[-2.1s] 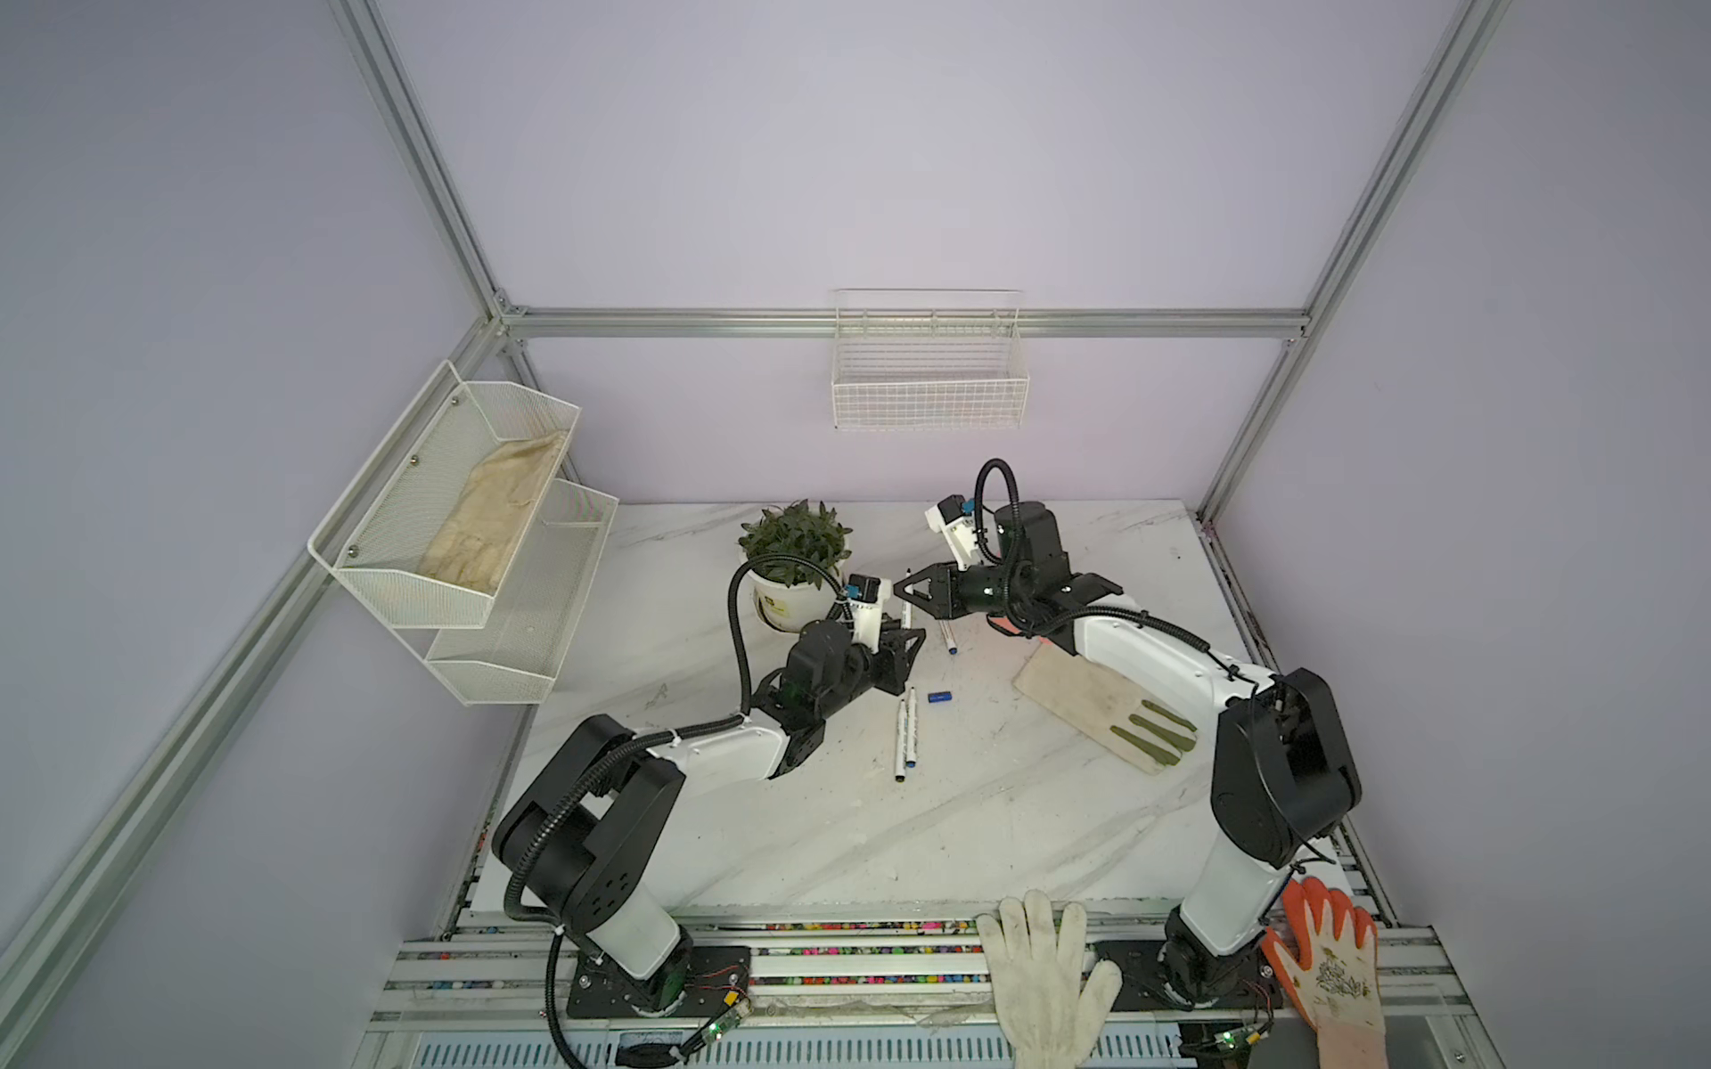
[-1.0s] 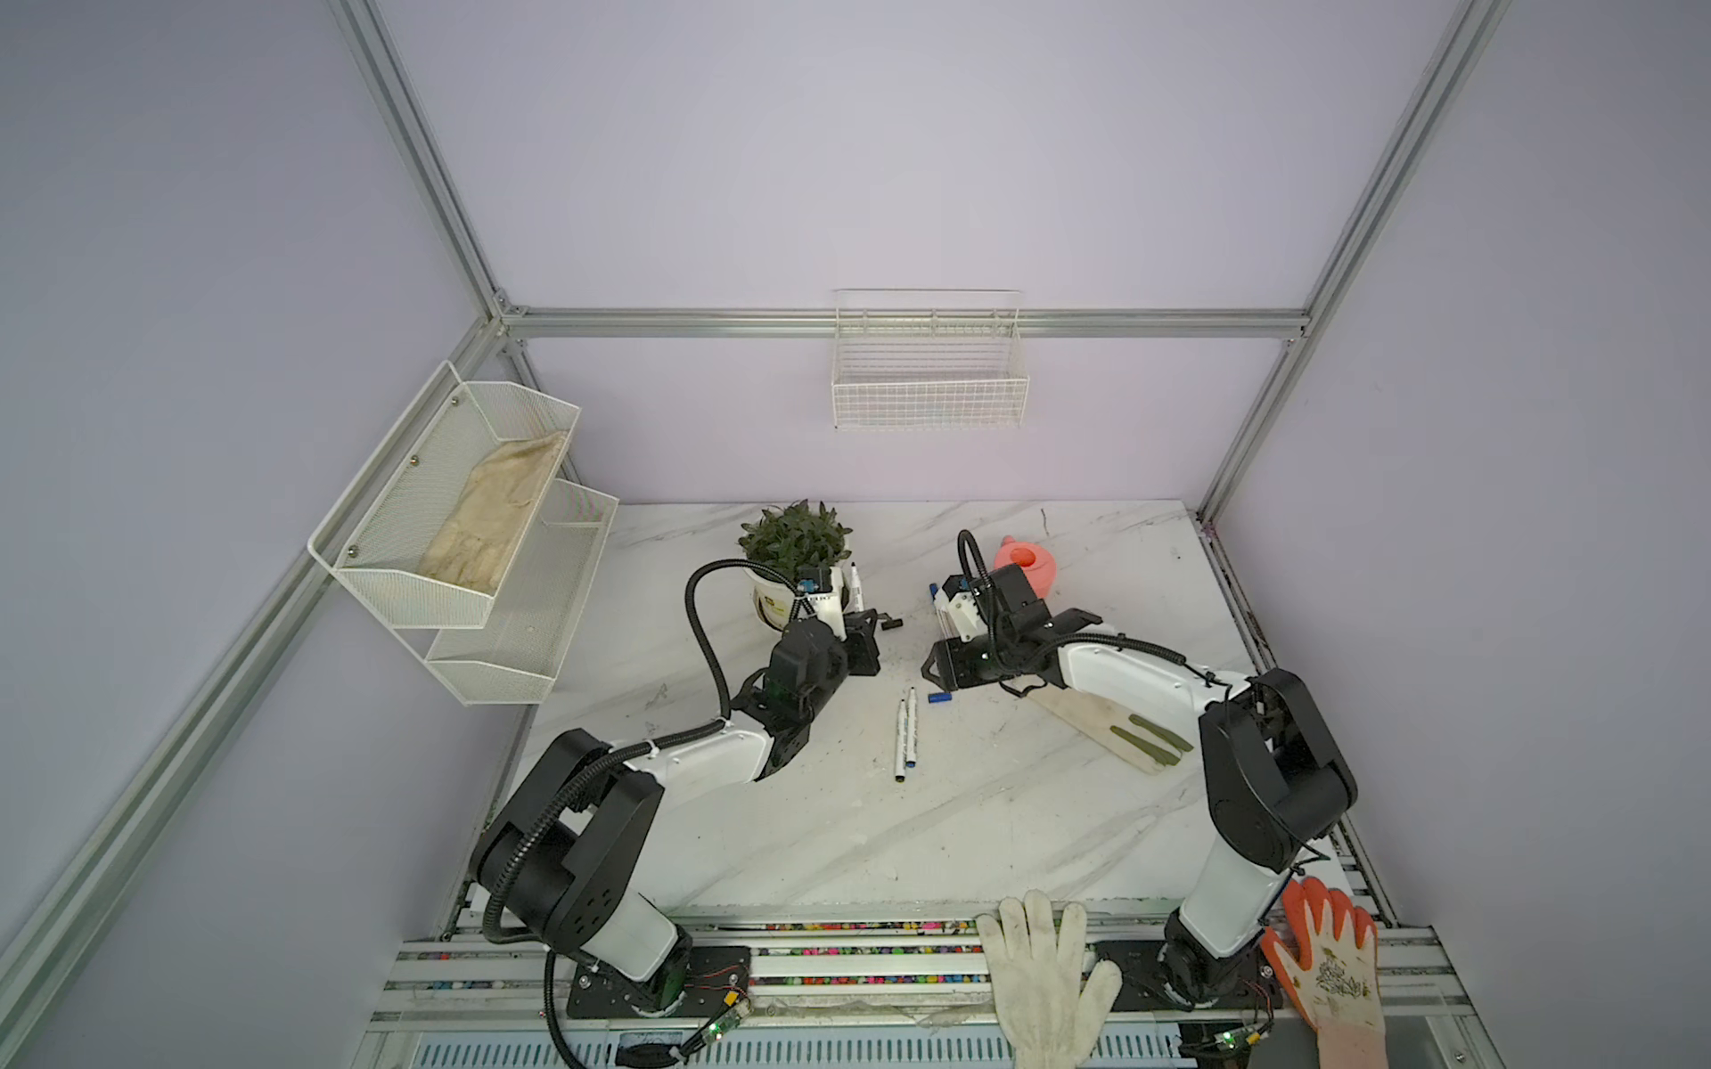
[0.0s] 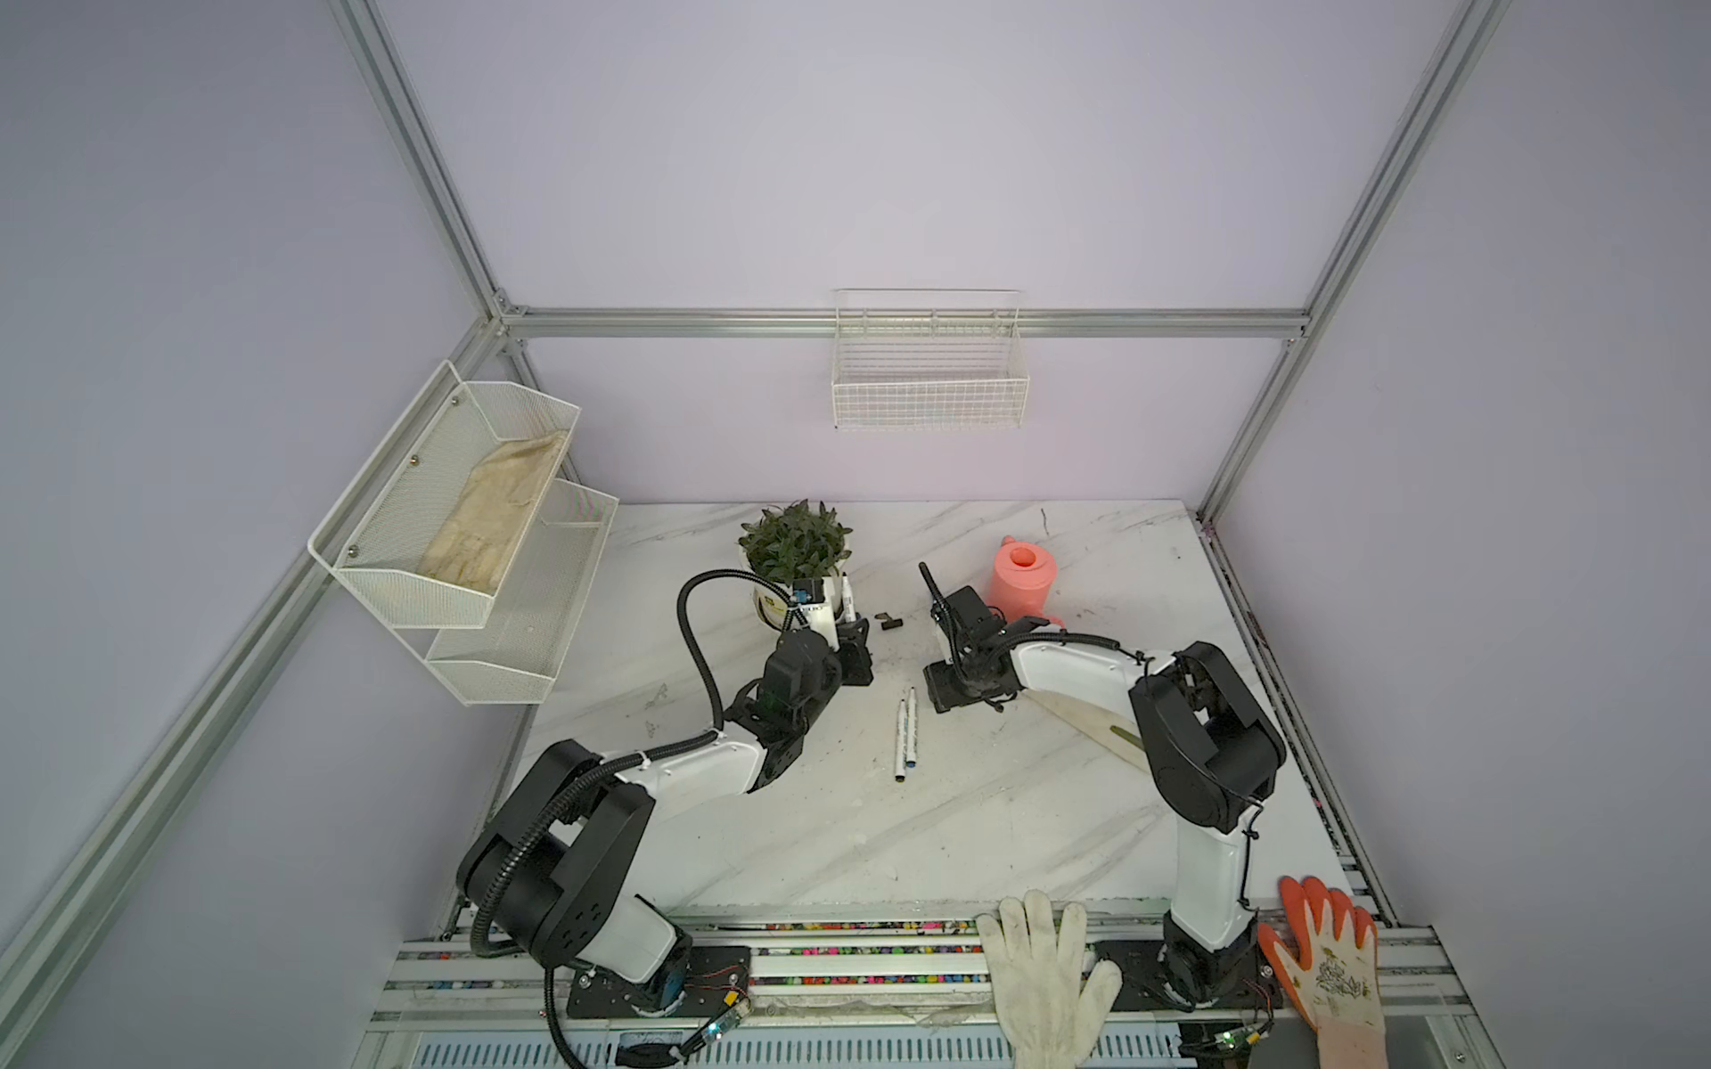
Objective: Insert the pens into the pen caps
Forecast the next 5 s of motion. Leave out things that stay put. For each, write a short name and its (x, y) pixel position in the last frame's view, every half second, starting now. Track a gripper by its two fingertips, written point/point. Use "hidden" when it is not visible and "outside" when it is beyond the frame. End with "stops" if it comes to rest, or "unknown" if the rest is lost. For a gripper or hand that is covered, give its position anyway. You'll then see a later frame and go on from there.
white marker pen: (847, 609) (853, 611) (855, 614) (853, 620) (853, 620) (854, 621) (863, 632) (879, 653) stops
blue pen cap: hidden (979, 706) hidden hidden hidden hidden hidden hidden hidden hidden (894, 597)
robot's left gripper: (860, 624)/(865, 624) (866, 629)/(871, 629) (868, 627)/(873, 627) (864, 635)/(870, 635) (864, 635)/(869, 635) (864, 636)/(870, 637) (866, 642)/(871, 642) (886, 669)/(891, 671) stops
robot's right gripper: (933, 694)/(967, 684) (976, 689)/(1013, 685) (970, 709)/(1004, 711) (958, 701)/(990, 703) (943, 691)/(972, 688) (961, 698)/(985, 694) (970, 711)/(988, 708) (963, 683)/(971, 683) (909, 570)/(915, 569) (900, 591)/(905, 590) (886, 601)/(891, 600)

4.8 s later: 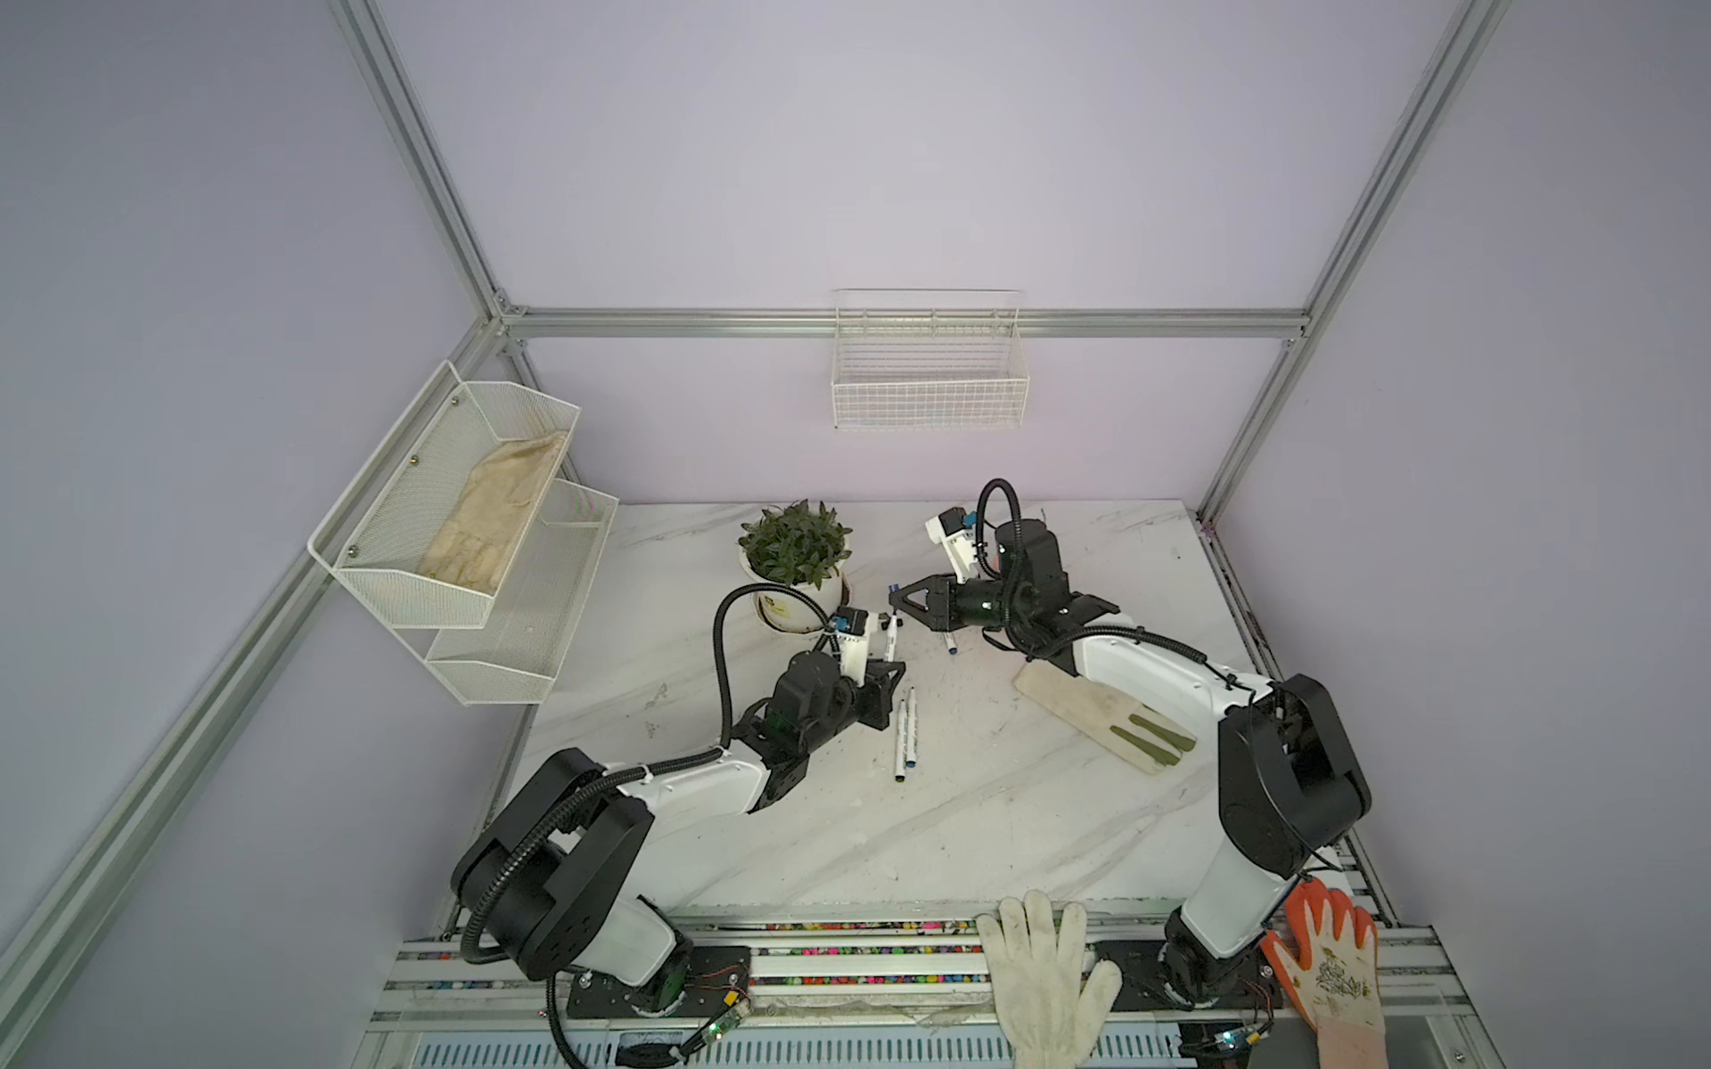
white marker pen: (890, 652) (890, 648) (893, 636) (917, 617) (915, 606) (911, 601) (907, 613) (917, 631) stops
blue pen cap: (896, 596) (893, 597) (890, 596) (912, 572) (912, 564) (908, 562) (905, 575) (918, 591) stops
robot's left gripper: (898, 666)/(904, 668) (899, 667)/(905, 668) (904, 651)/(909, 652) (929, 623)/(933, 624) (929, 614)/(935, 616) (925, 587)/(931, 590) (922, 612)/(927, 614) (930, 625)/(935, 628) (929, 627)/(935, 630) (922, 642)/(927, 644) (915, 647)/(921, 649)
robot's right gripper: (890, 598)/(895, 597) (885, 603)/(890, 602) (887, 599)/(891, 597) (906, 583)/(910, 579) (907, 580)/(911, 577) (897, 591)/(911, 579) (905, 559)/(924, 547) (878, 569)/(894, 560) (889, 574)/(895, 571) (891, 593)/(897, 590) (891, 589)/(897, 586)

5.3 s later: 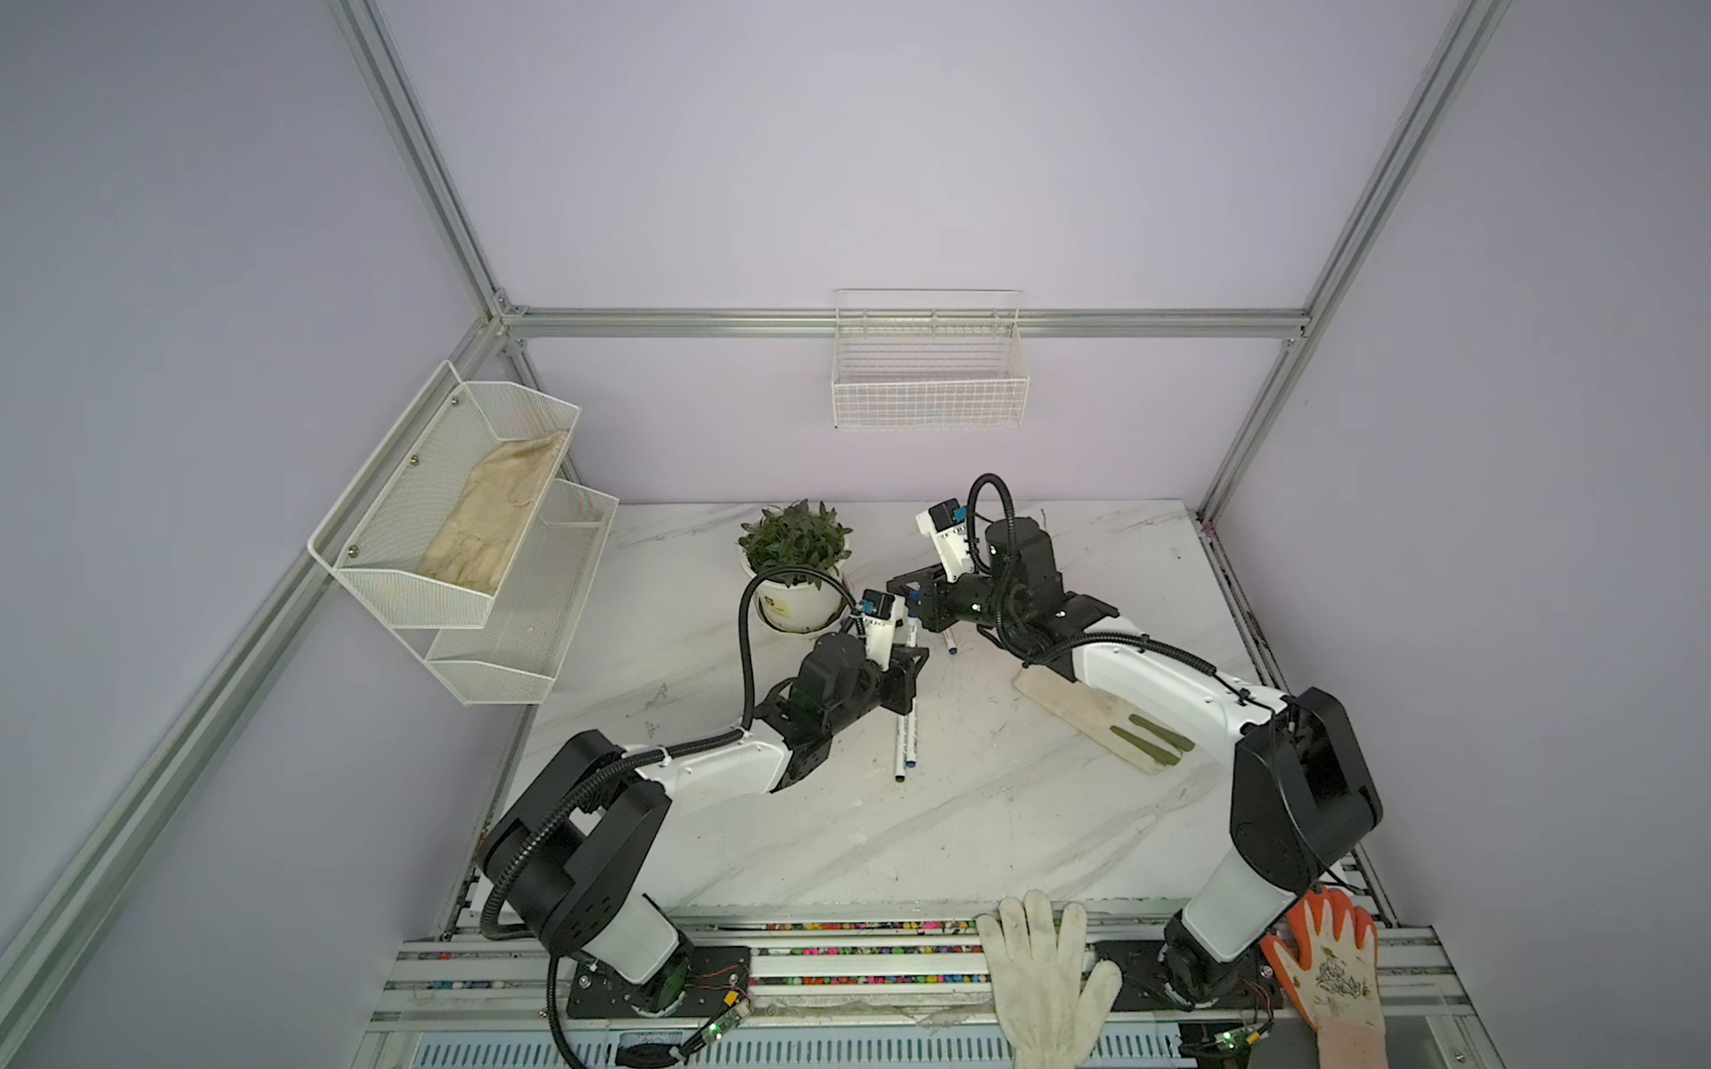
white marker pen: (909, 644) (914, 639) (914, 639) (913, 634) (911, 632) (910, 632) (913, 630) (915, 627) (916, 621) (914, 611) (915, 605)
robot's left gripper: (917, 647)/(922, 649) (922, 644)/(927, 646) (922, 644)/(927, 646) (918, 640)/(924, 642) (913, 632)/(918, 635) (910, 640)/(915, 642) (904, 640)/(909, 642) (913, 644)/(917, 646) (917, 626)/(922, 628) (912, 612)/(917, 615) (918, 602)/(923, 605)

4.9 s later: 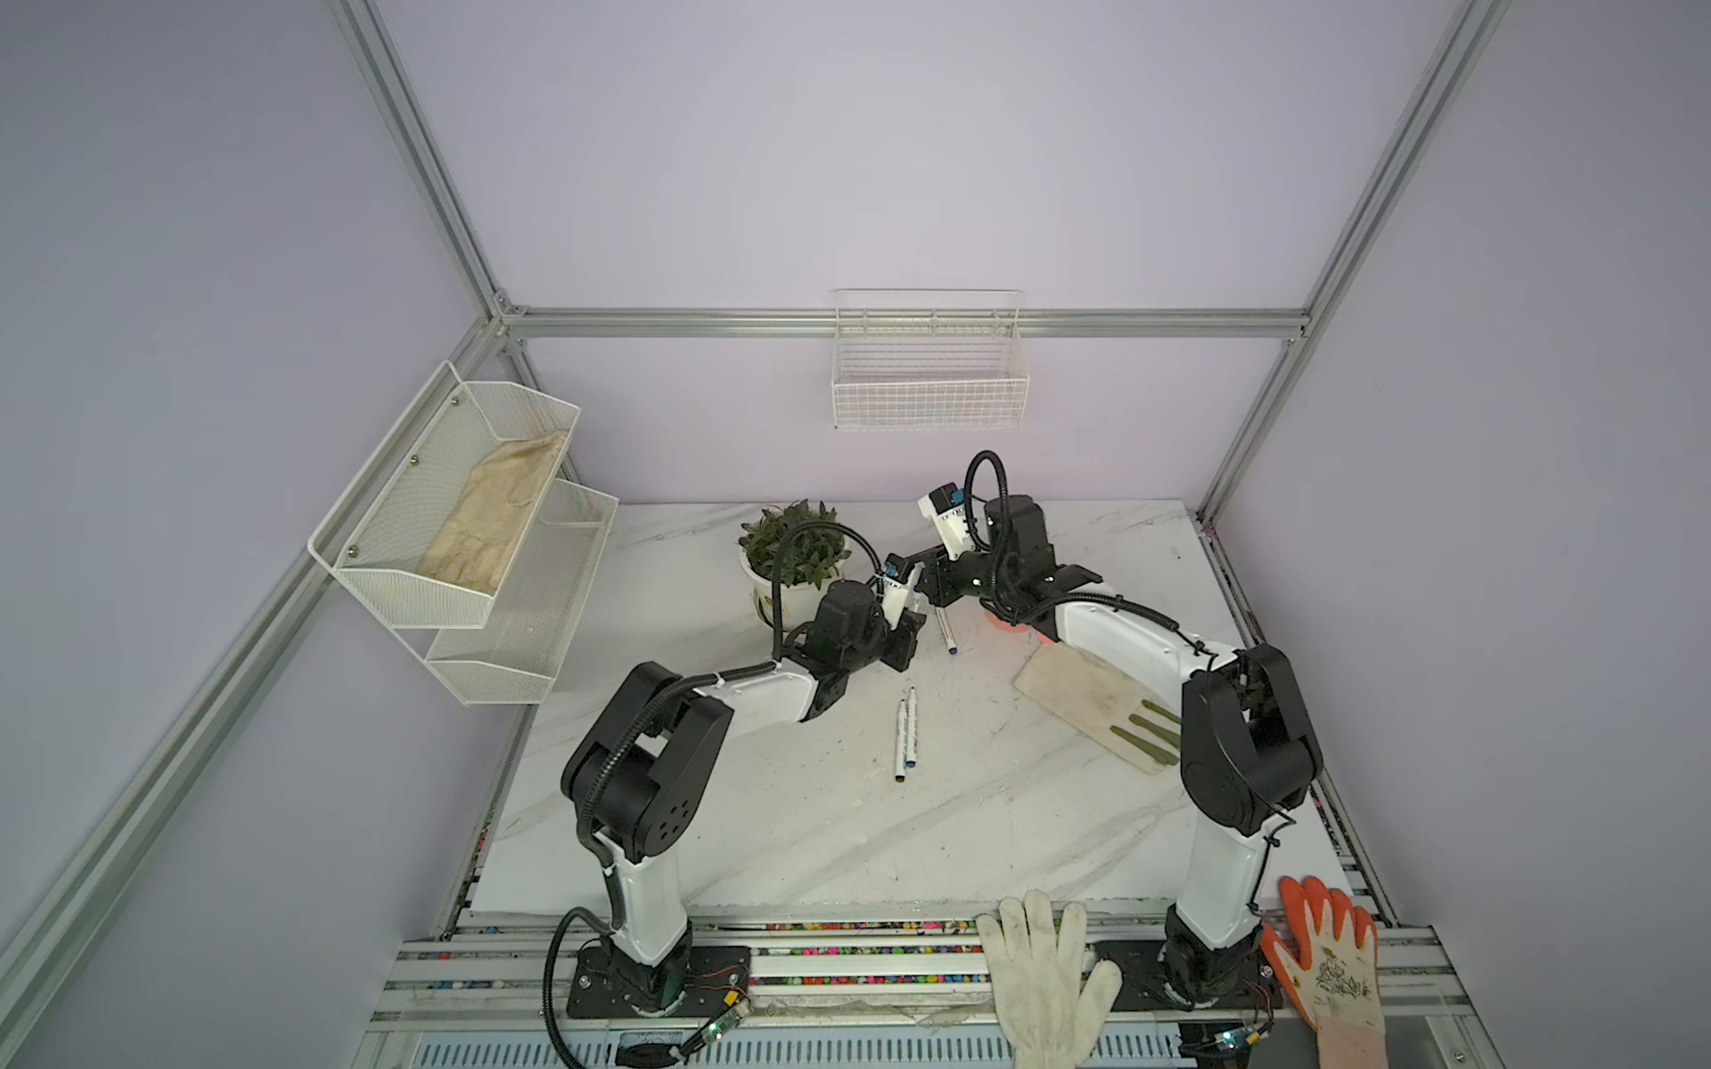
white marker pen: (912, 607) (928, 599) (920, 609) (858, 575) (888, 590) (918, 606) (932, 619) (935, 631) stops
blue pen cap: hidden (936, 567) (933, 577) (861, 543) (888, 556) (914, 569) (927, 583) (930, 598) stops
robot's left gripper: (912, 607)/(917, 610) (933, 598)/(937, 600) (917, 612)/(922, 613) (866, 586)/(872, 586) (884, 623)/(889, 623) (924, 617)/(929, 617) (930, 622)/(935, 622) (924, 628)/(938, 625) (919, 615)/(936, 613) (895, 684)/(914, 690) (900, 714)/(917, 723)
robot's right gripper: (897, 581)/(902, 578) (912, 566)/(918, 564) (913, 572)/(917, 571) (921, 597)/(936, 599) (950, 570)/(971, 576) (963, 577)/(985, 584) stops

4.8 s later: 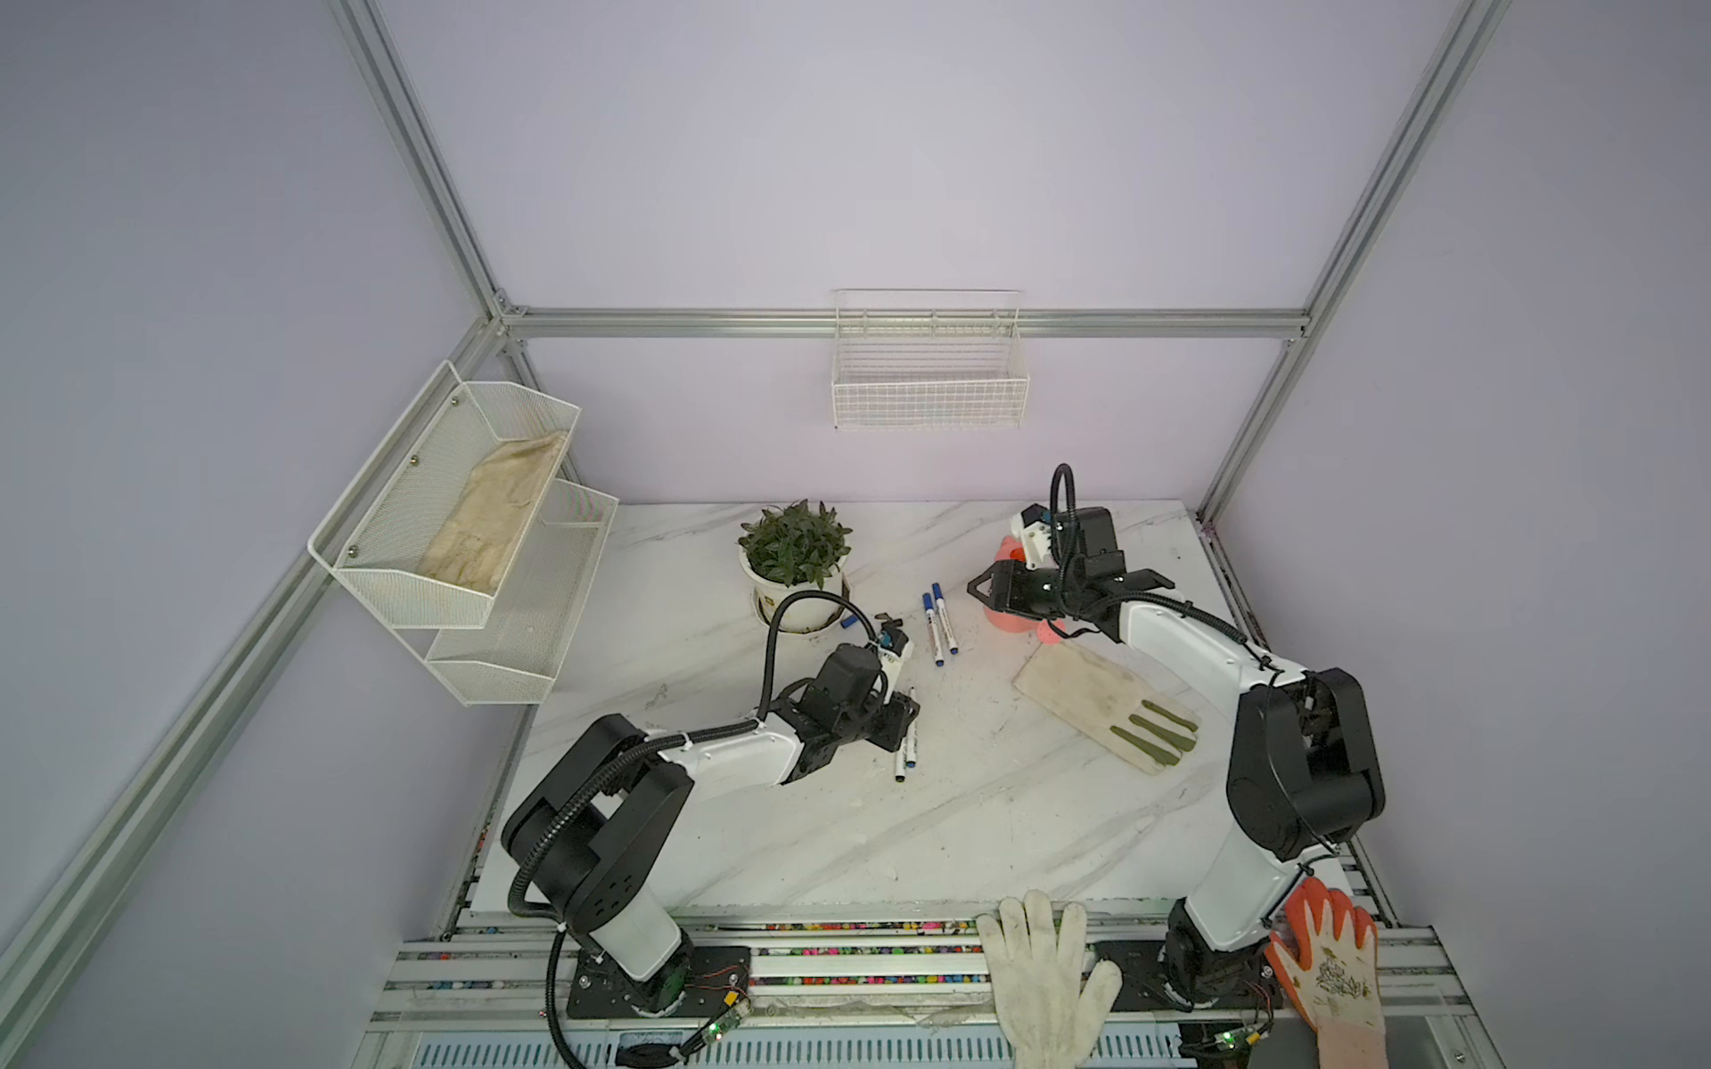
white marker pen: (901, 740) hidden hidden hidden (888, 636) (894, 633) (900, 628) (889, 621) (870, 614) (850, 607) (820, 610)
robot's left gripper: (901, 703)/(918, 711) (896, 725)/(913, 734) (880, 740)/(895, 748) (878, 744)/(882, 745) (873, 669)/(877, 669) (899, 636)/(903, 636) (909, 629)/(913, 629) (901, 626)/(922, 629) (919, 618)/(927, 619) (900, 613)/(905, 613) (823, 629)/(829, 627)
robot's right gripper: (971, 586)/(992, 591) (971, 586)/(992, 591) (971, 586)/(992, 591) (973, 585)/(994, 591) (940, 600)/(959, 602) (902, 604)/(919, 604) (900, 601)/(911, 602) (900, 600)/(906, 600) (902, 599)/(908, 599) (899, 595)/(917, 597) (875, 594)/(898, 598)

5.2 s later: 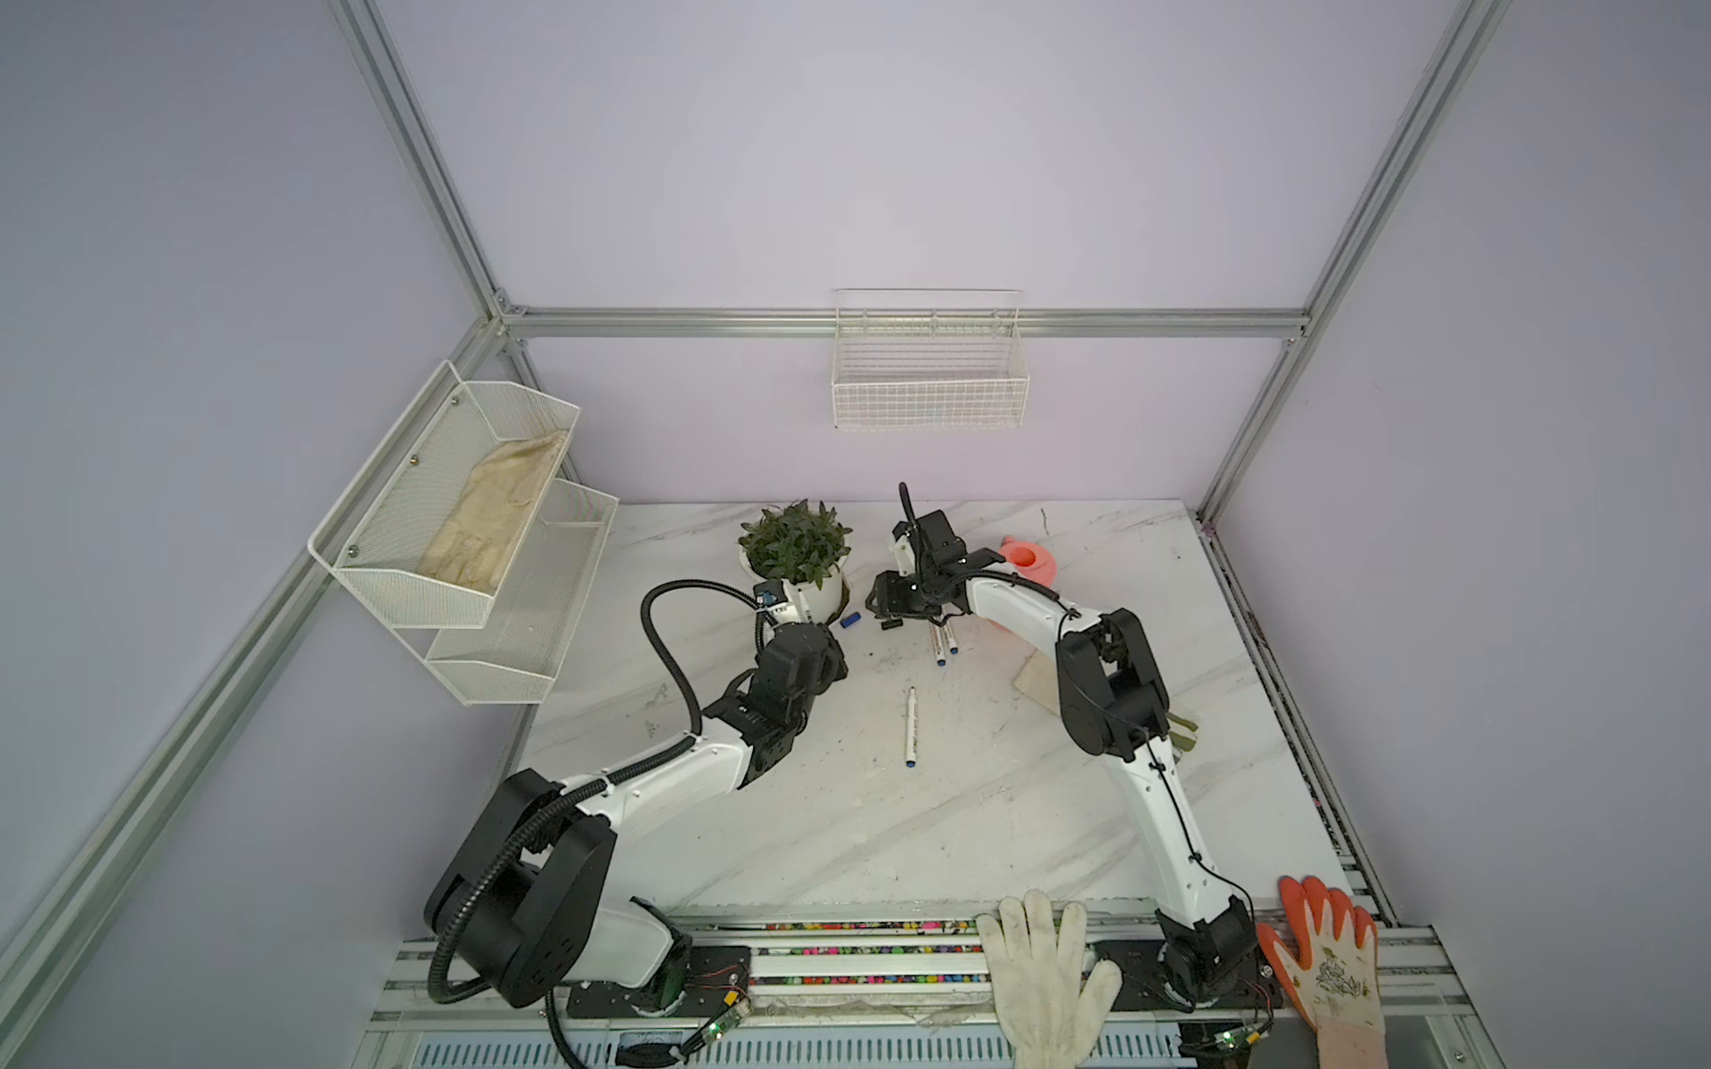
black pen cap: (893, 625) hidden hidden hidden hidden hidden (917, 679) hidden hidden hidden hidden
robot's right gripper: (865, 603)/(889, 605) (861, 616)/(883, 611) (881, 649)/(903, 642) (879, 656)/(901, 650) (875, 643)/(897, 637) (853, 629)/(874, 624) (863, 641)/(884, 636) (898, 677)/(926, 670) (889, 688)/(918, 685) (886, 654)/(917, 649) (875, 626)/(909, 621)

